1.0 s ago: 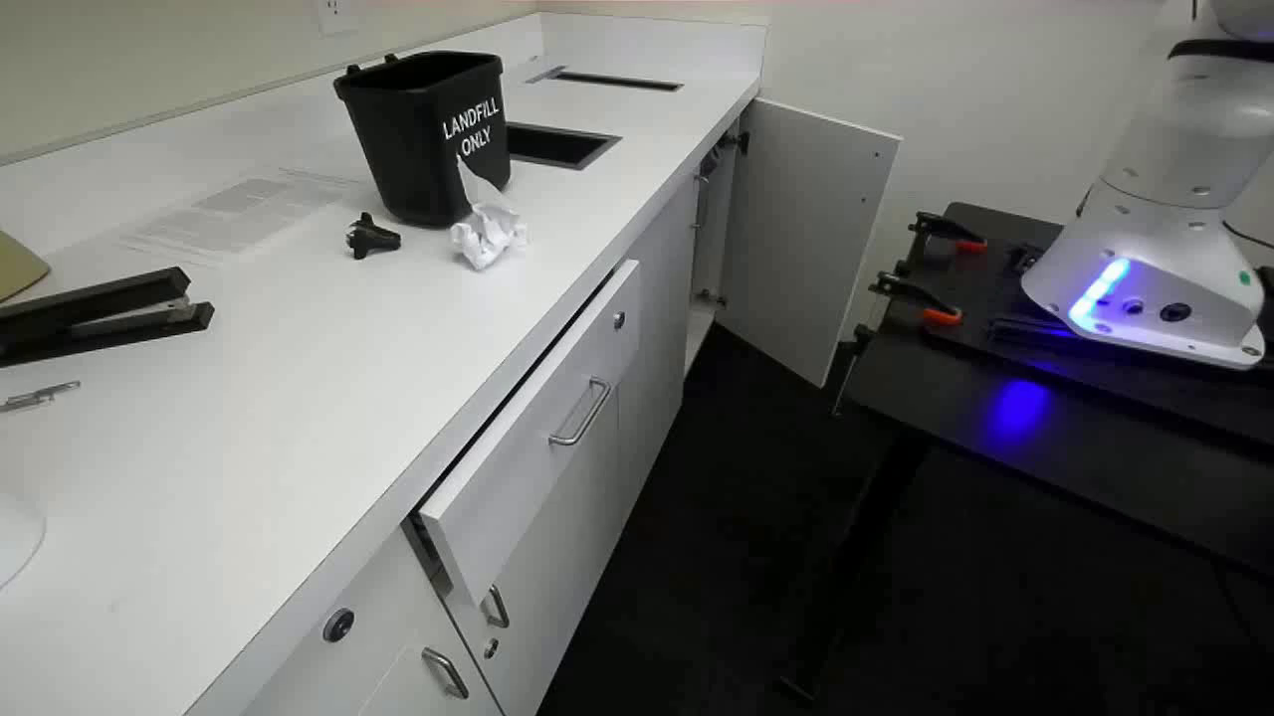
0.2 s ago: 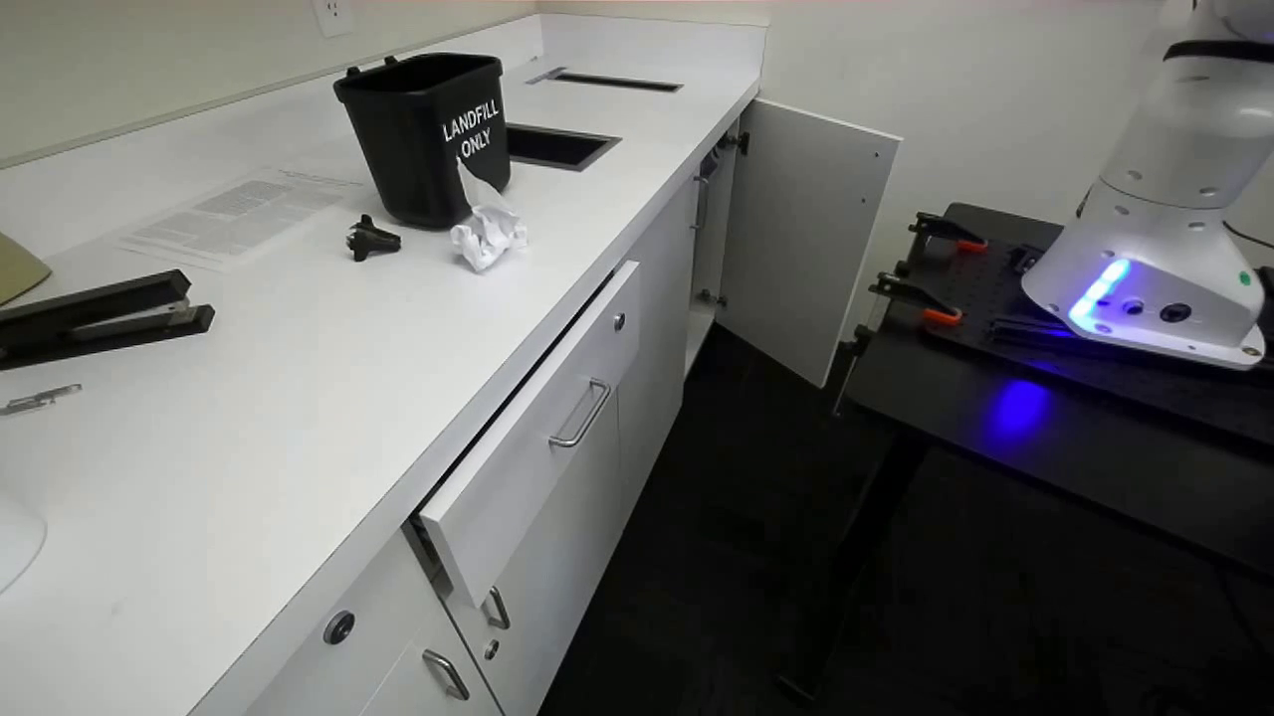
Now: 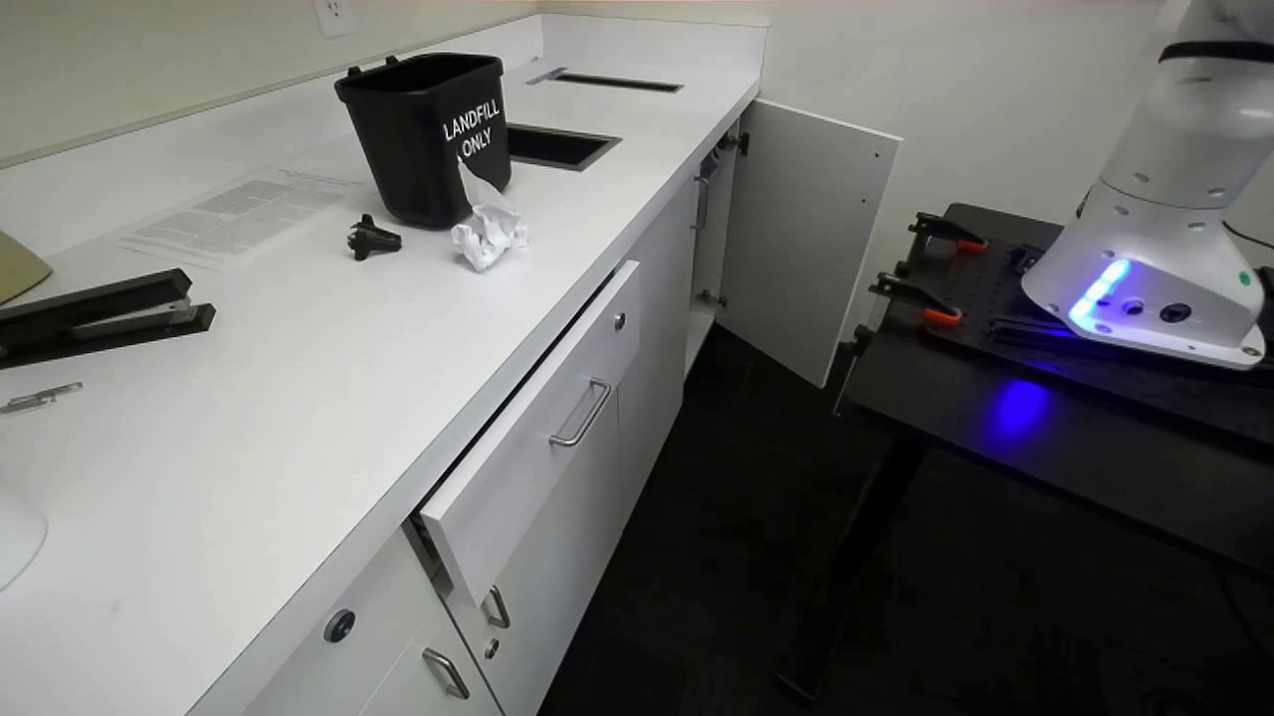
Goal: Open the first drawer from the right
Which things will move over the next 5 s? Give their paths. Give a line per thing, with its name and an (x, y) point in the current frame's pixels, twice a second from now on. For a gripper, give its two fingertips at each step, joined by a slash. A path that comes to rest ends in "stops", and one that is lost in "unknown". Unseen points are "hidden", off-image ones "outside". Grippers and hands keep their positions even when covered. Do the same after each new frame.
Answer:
gripper: outside (826, 25)/(830, 68) (829, 44)/(844, 91) (812, 90)/(843, 145) (803, 231)/(870, 302) (774, 278)/(841, 348) (763, 273)/(827, 339) (730, 359)/(779, 423) (704, 394)/(727, 456) (699, 399)/(720, 459) (661, 403)/(681, 454)

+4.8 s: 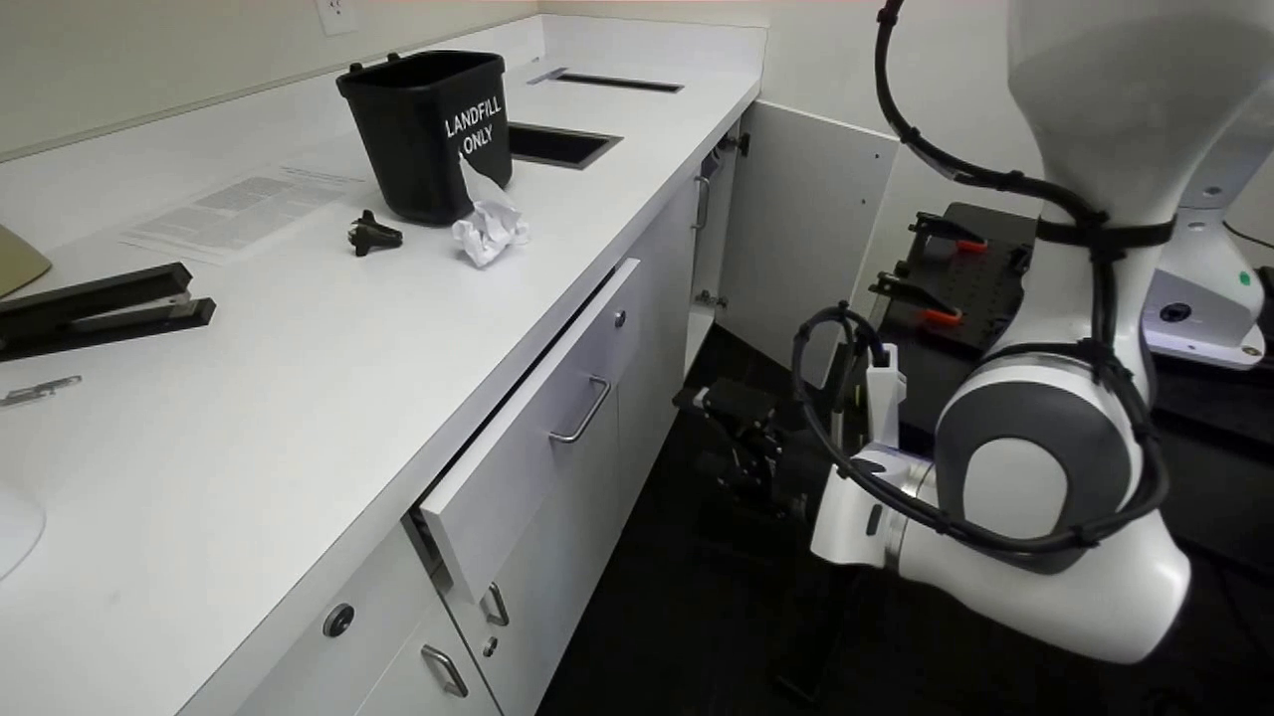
white-fronted wooden drawer: (526, 420) (526, 420) (526, 420) (526, 420) (526, 420) (526, 420) (533, 423) (543, 427) (581, 441) (621, 455) (639, 461)
orange and white glue stick: hidden hidden hidden hidden hidden hidden hidden (456, 457) (517, 479) (584, 503) (615, 513)
gripper: (681, 403)/(702, 460) (649, 388)/(661, 434) (642, 390)/(650, 435) (623, 388)/(625, 439) (595, 396)/(592, 447) (573, 407)/(569, 444) (567, 422)/(566, 430) (584, 429)/(583, 434) (665, 454)/(663, 459) (745, 481)/(743, 486) (769, 494)/(764, 503)

